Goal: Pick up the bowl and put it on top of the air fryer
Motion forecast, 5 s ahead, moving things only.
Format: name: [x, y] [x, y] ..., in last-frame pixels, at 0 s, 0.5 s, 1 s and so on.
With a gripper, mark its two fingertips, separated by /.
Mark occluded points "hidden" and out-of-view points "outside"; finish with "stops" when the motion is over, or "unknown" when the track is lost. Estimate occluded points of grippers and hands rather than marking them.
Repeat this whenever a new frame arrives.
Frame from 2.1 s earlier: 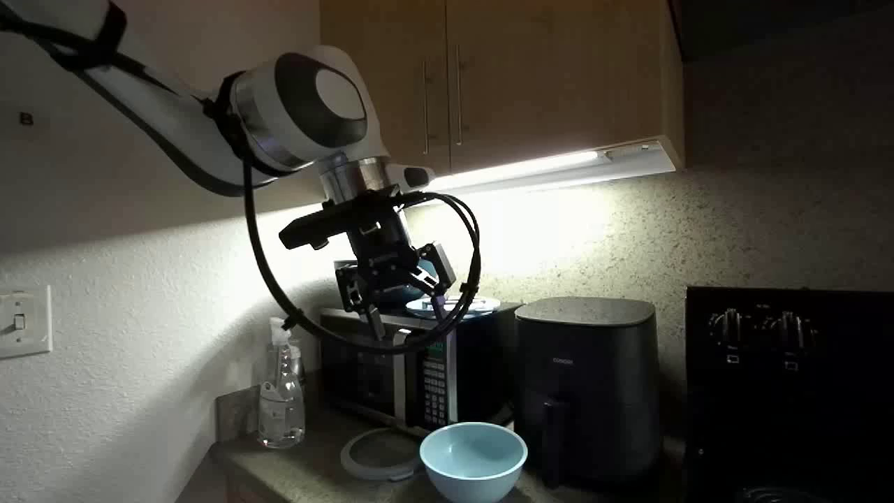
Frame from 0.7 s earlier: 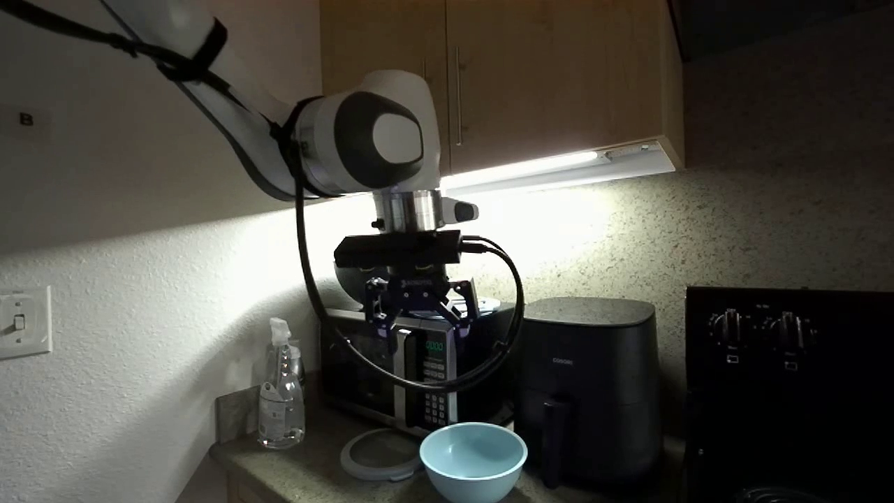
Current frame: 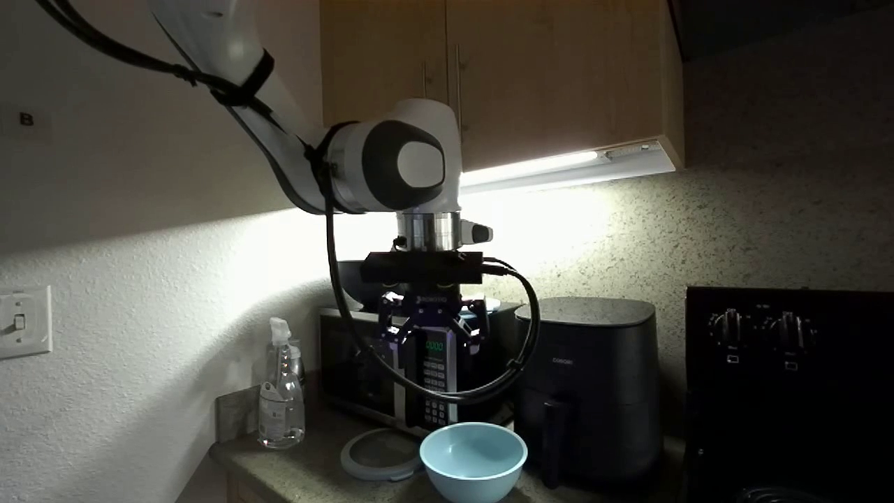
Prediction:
gripper: [466, 370]/[406, 367] [457, 418]/[398, 399] [478, 465]/[420, 436] [489, 474]/[431, 443] [531, 500]/[473, 466] [541, 492]/[484, 460] outside/[508, 471] [561, 496]/[509, 466] [539, 501]/[488, 469] [525, 500]/[498, 482] [521, 494]/[517, 491]

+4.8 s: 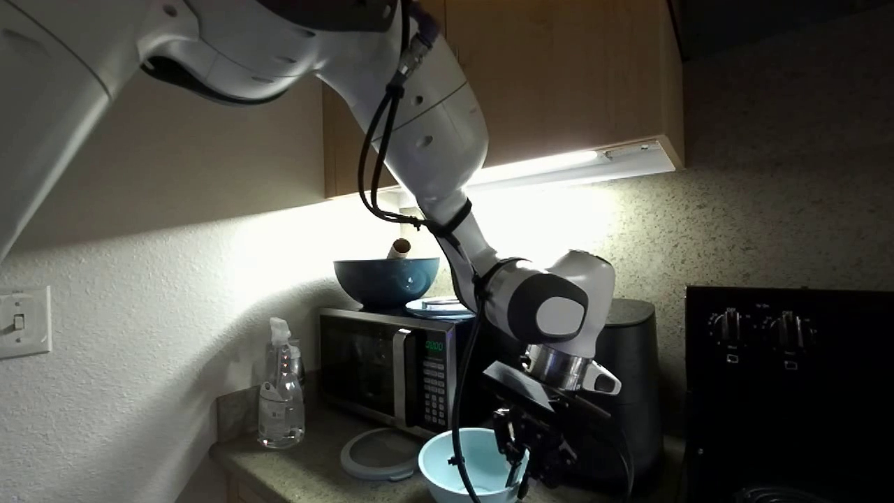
light blue bowl: [474, 468] [464, 456] [454, 438] [463, 375] [466, 359] [491, 333] [526, 300] [523, 276] [513, 273] [509, 243] [508, 226]
gripper: [521, 497]/[510, 489] [523, 483]/[519, 479] [502, 437]/[497, 434] [502, 371]/[498, 368] [504, 350]/[500, 348] [542, 321]/[537, 320] [575, 280]/[570, 279] [548, 256]/[543, 256] [545, 255]/[540, 254] [538, 237]/[534, 237] [562, 193]/[557, 192]

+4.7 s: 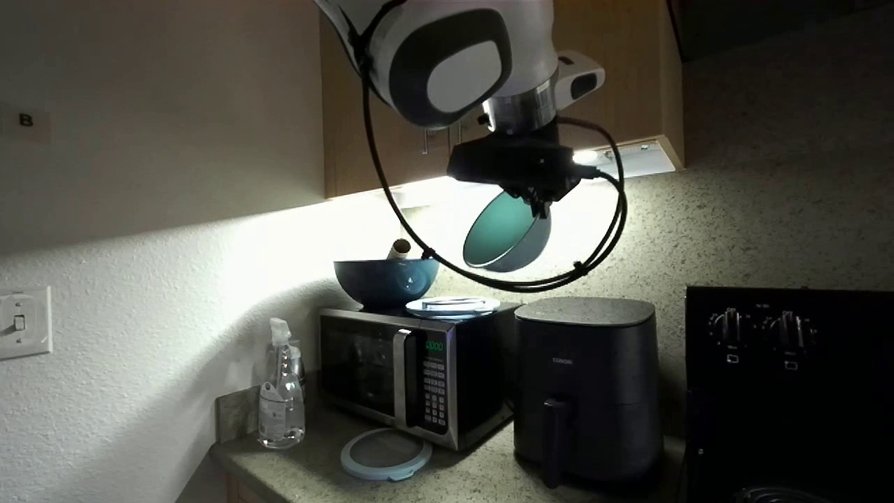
light blue bowl: [507, 229] [509, 225] [511, 222] [519, 232] [530, 243] [553, 256] [559, 261] [562, 286] [564, 284] [570, 274] [580, 271]
gripper: [543, 214]/[539, 214] [563, 199]/[559, 198] [542, 219]/[538, 216] [550, 234]/[548, 231] [555, 244]/[553, 241] [581, 258]/[579, 255] [587, 260]/[585, 257] [591, 289]/[589, 285] [594, 276]/[591, 274] [594, 271]/[592, 268] [612, 259]/[609, 257]

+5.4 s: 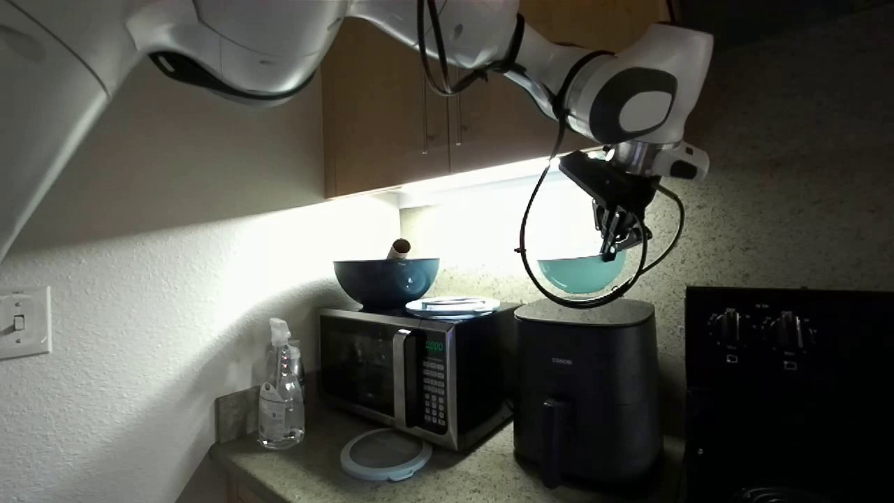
gripper: [608, 260]/[606, 258] [600, 267]/[598, 264] [600, 268]/[598, 265] [602, 270]/[597, 263] [610, 275]/[595, 255] [615, 276]/[597, 251] [665, 280]/[639, 248] [678, 280]/[652, 249] [676, 282]/[650, 251] [679, 323]/[651, 288] [678, 336]/[650, 294]

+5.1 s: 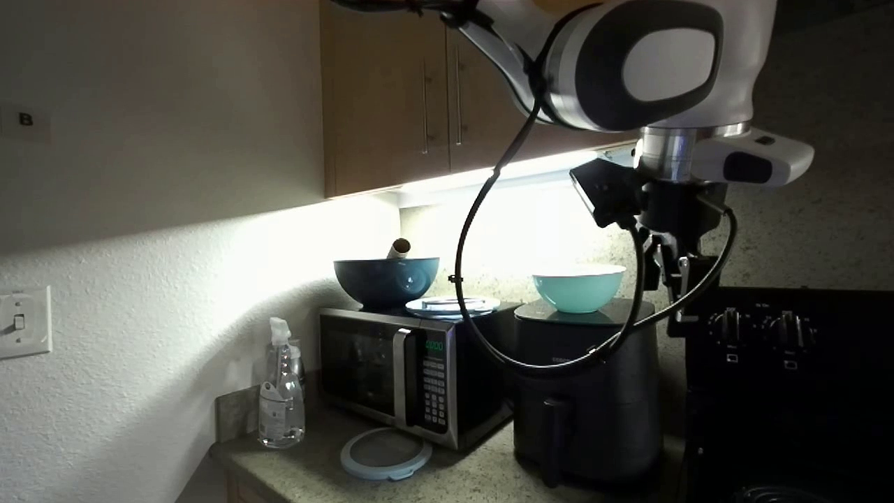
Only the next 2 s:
gripper: [677, 336]/[650, 294] [685, 361]/[659, 313] [676, 412]/[649, 347] [667, 434]/[646, 351] [664, 433]/[645, 350]

